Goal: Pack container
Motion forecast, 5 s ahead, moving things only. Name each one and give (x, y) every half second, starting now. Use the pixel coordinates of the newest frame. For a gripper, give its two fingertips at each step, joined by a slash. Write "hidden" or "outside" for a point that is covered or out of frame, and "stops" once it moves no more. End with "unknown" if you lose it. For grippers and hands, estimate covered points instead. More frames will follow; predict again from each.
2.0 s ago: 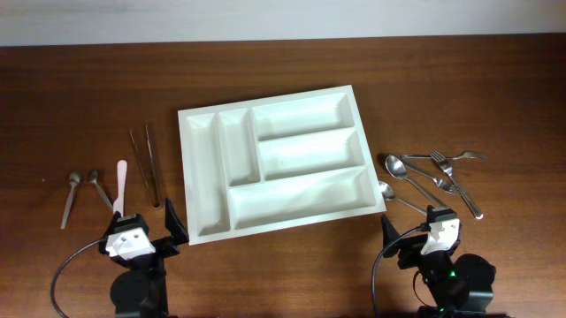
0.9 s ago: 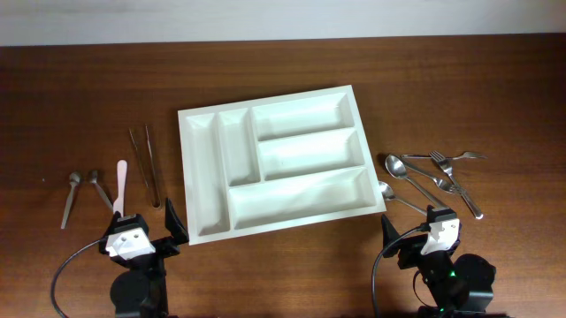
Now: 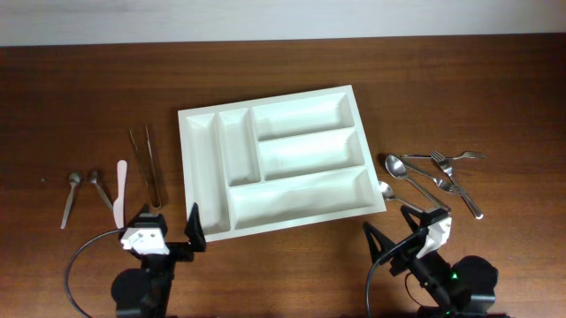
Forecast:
robot's left gripper: (149, 205)/(194, 204) (126, 196)/(177, 189) (101, 154)/(152, 144) (100, 168)/(147, 156) (101, 171)/(148, 159) (95, 174)/(143, 162) stops
robot's right gripper: (366, 224)/(400, 208) (385, 185)/(424, 179) (405, 118)/(450, 116) (406, 148)/(448, 146) (436, 155)/(483, 158) (437, 154)/(484, 158) (408, 175)/(440, 167) (408, 191)/(434, 179) (400, 204)/(421, 192) (398, 206)/(415, 197) (400, 206)/(409, 202)

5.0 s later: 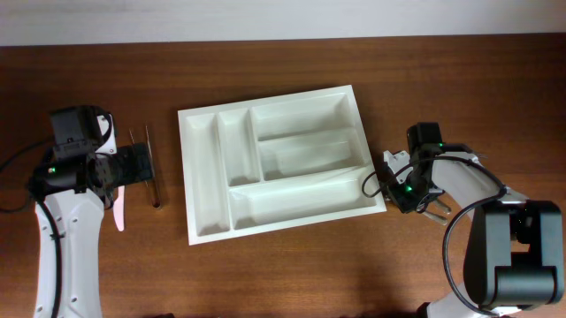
smaller metal spoon: (411, 203) (410, 210) (413, 197) (408, 153) hidden hidden hidden (300, 126) stops
robot's right gripper: (400, 206)/(409, 202) (405, 202)/(405, 202) (410, 189)/(411, 189) (402, 142)/(402, 142) (335, 126)/(335, 126) (314, 108)/(314, 107) (311, 126)/(322, 104) (405, 92)/(443, 88) (409, 154)/(439, 154) (404, 178)/(422, 172) (406, 183)/(422, 177)

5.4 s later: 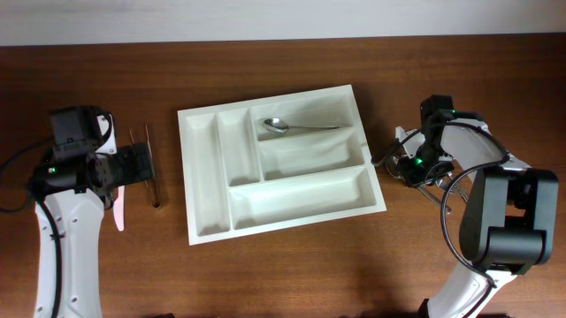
large metal spoon: (417, 184) (415, 188) (416, 177) hidden hidden hidden (297, 125) stops
robot's right gripper: (409, 185)/(417, 181) (411, 184)/(412, 184) (413, 168)/(414, 168) (358, 120)/(358, 120) (315, 90)/(315, 89) (303, 115)/(308, 97) (360, 79)/(389, 66) (445, 126)/(475, 132) (423, 164)/(442, 160) (422, 172)/(438, 166) (416, 175)/(424, 172)

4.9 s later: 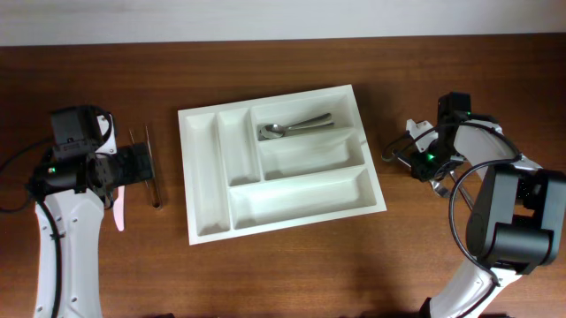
metal fork: (424, 172) (421, 172) (415, 151) (349, 139) (326, 147) (321, 151) (316, 153) stops
metal fork: (458, 183) (459, 182) (460, 181) hidden (460, 181) (460, 181) (460, 181) (460, 181) (460, 181) (455, 181) (435, 138)
metal fork: hidden hidden (461, 163) (461, 163) (461, 163) (461, 163) (461, 163) (461, 163) (461, 163) (457, 171) (455, 176)
robot's right gripper: (414, 175)/(425, 171) (420, 174)/(420, 174) (414, 152)/(414, 152) (334, 126)/(334, 125) (319, 146)/(319, 146) (329, 144)/(338, 123) (436, 116)/(463, 114) (446, 152)/(470, 153) (441, 170)/(459, 171) (449, 173)/(449, 173) (455, 130)/(455, 130)

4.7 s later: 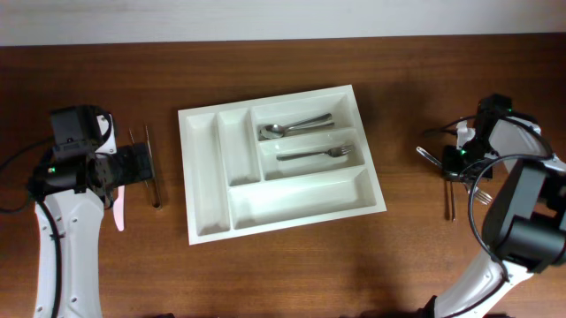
metal fork: (451, 181) (424, 110) hidden hidden (307, 164) stops
robot's right gripper: (449, 178)/(449, 178) (403, 101)/(403, 101) (313, 141)/(313, 140) (313, 142)/(317, 130) (419, 85)/(443, 96) (434, 138)/(443, 165) (448, 149)/(451, 178) (444, 158)/(445, 177) (443, 168)/(444, 179) (444, 177)/(444, 177) (444, 177)/(444, 177)

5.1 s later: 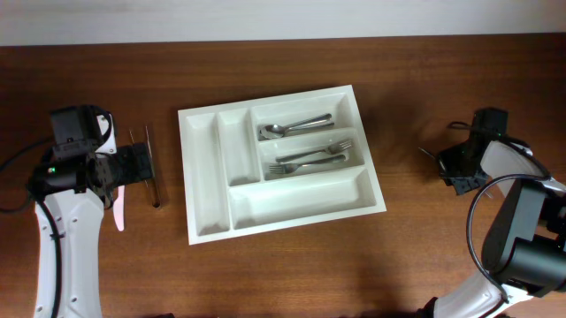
metal fork: (455, 172) (455, 172) (455, 172) (455, 172) (455, 172) (455, 172) (459, 172) hidden hidden (314, 150) (304, 152)
robot's right gripper: (444, 175)/(445, 177) (448, 144)/(450, 145) (446, 147)/(457, 139) (447, 166)/(457, 156) (451, 169)/(459, 162) (450, 169)/(452, 168) (455, 166)/(455, 166) (407, 121)/(407, 121) (326, 147)/(326, 147) (318, 155)/(329, 134) (379, 88)/(411, 75)

